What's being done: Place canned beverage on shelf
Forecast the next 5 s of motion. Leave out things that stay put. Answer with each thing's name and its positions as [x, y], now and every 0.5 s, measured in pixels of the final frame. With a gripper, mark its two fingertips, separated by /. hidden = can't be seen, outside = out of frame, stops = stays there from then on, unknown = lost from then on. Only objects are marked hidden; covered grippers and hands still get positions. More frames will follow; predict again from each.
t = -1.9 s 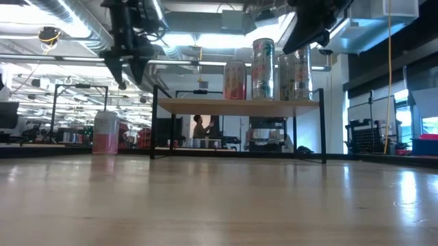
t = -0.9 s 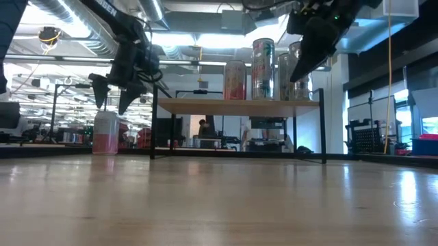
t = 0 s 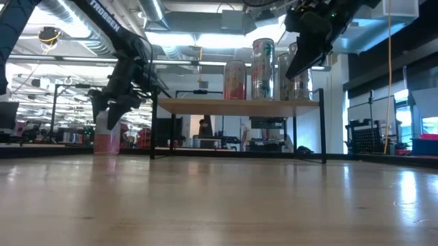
pink and white Spindrift can: [107, 133] [112, 115] [120, 85] [145, 68] [154, 87] [137, 116] [139, 116] stops
robot's left gripper: [98, 128]/[110, 132] [104, 113]/[112, 114] [113, 84]/[114, 81] [143, 67]/[135, 58] [174, 76]/[154, 65] [154, 110]/[118, 110] [160, 93]/[114, 92] [168, 36]/[154, 18] [160, 22]/outside [147, 32]/[171, 11] [148, 40]/[175, 20]
robot's right gripper: [286, 78]/[286, 78] [286, 78]/[286, 78] [287, 77]/[287, 77] [299, 61]/[299, 62] [371, 62]/[370, 63] [383, 55]/[382, 57] [384, 52]/[383, 54] [383, 51]/[382, 52] [376, 44]/[374, 46] [377, 44]/[376, 45] [374, 44]/[373, 46]

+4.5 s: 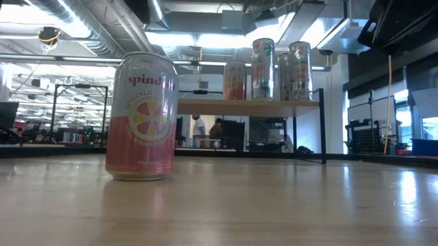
pink and white Spindrift can: [142, 116] [142, 116] [142, 116] [142, 116] [142, 116] [142, 116] [143, 117] [203, 71] [230, 51] [235, 63] [235, 73]
robot's left gripper: [147, 32]/[171, 11] [148, 40]/[175, 20] [145, 38]/[168, 18] [117, 50]/[141, 18] [143, 57]/[166, 17] [141, 83]/[159, 52] [146, 106]/[166, 92] [205, 72]/[216, 56] [236, 34]/[240, 24] [231, 50]/[236, 41] [235, 69]/[240, 62]
robot's right gripper: [377, 44]/[376, 45] [374, 44]/[373, 46] [369, 45]/[368, 47] [369, 46]/[368, 47] [369, 46]/[368, 47] [364, 47]/[363, 48] [364, 47]/[363, 48] [349, 33]/[348, 34] [325, 29]/[325, 30] [323, 42]/[323, 42] [328, 46]/[328, 46]

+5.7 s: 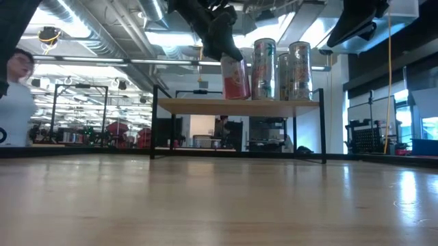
robot's left gripper: [235, 69]/[240, 63] [235, 68]/[242, 61] [227, 40]/[234, 30] [212, 36]/[213, 18] [200, 56]/[204, 37] [204, 53]/[208, 35] [204, 54]/[208, 35] [204, 46]/[208, 21] [220, 26]/outside [231, 21]/outside [232, 19]/[239, 4]
robot's right gripper: [328, 45]/[328, 46] [327, 45]/[327, 46] [327, 41]/[327, 42] [402, 34]/[402, 36] outside outside outside [401, 83]/[384, 88] [336, 33]/[327, 49] [326, 7]/[311, 32] [316, 9]/[302, 32]

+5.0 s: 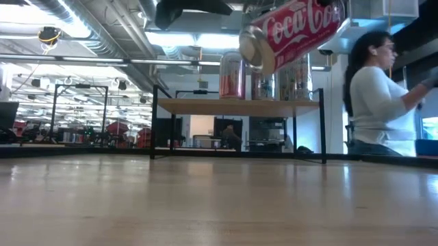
red Coca-Cola can: [294, 31] [295, 36] [288, 39] [278, 76] [268, 121] [259, 120] [250, 118] [243, 117] stops
robot's left gripper: [232, 19]/[239, 4] [247, 46]/[247, 45] [256, 54]/[256, 54] [218, 20]/[218, 20] [211, 5]/[211, 4] [209, 18]/outside [215, 26]/outside [246, 48]/[255, 24] [250, 51]/[261, 22] [246, 53]/[262, 1] [246, 69]/[264, 34]
robot's right gripper: [316, 9]/[302, 32] [314, 7]/[301, 31] outside/[279, 21] [279, 44]/[273, 58] [259, 90]/[255, 94] [247, 49]/[244, 62] [259, 13]/[253, 34] outside/[309, 5] outside/[324, 1] stops

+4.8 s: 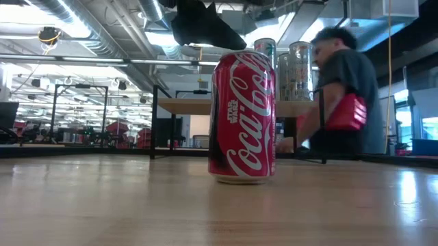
red Coca-Cola can: [243, 117] [243, 115] [237, 118] [236, 118] [237, 120] [234, 41] [200, 42] [196, 74] [199, 77] [202, 79] [207, 80]
robot's left gripper: [245, 53]/[262, 11] [246, 83]/[268, 60] [253, 70]/[277, 41] [238, 84]/[254, 60] [234, 107]/[253, 89] [231, 31]/[242, 5] [201, 34]/[204, 19] [197, 78]/[200, 69] [201, 79]/[204, 70] [205, 79]/[208, 69] [209, 69]/[213, 59]
robot's right gripper: outside/[323, 1] outside/[323, 1] outside/[323, 1] outside/[324, 2] outside/[321, 0] outside [300, 12]/[302, 20] [296, 23]/[302, 30] [298, 25]/[305, 31] [302, 28]/[308, 33] [302, 27]/[308, 33]

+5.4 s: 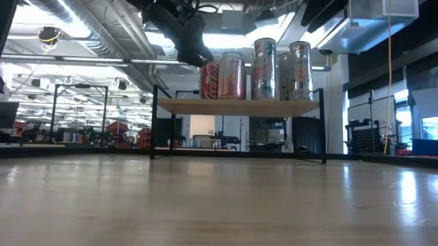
robot's left gripper: [208, 71]/[212, 62] [201, 68]/[206, 62] [196, 19]/[200, 0] outside outside outside outside outside outside outside outside
robot's right gripper: [302, 27]/[308, 33] [302, 27]/[308, 33] [302, 9]/[304, 23] outside outside outside outside outside outside outside outside

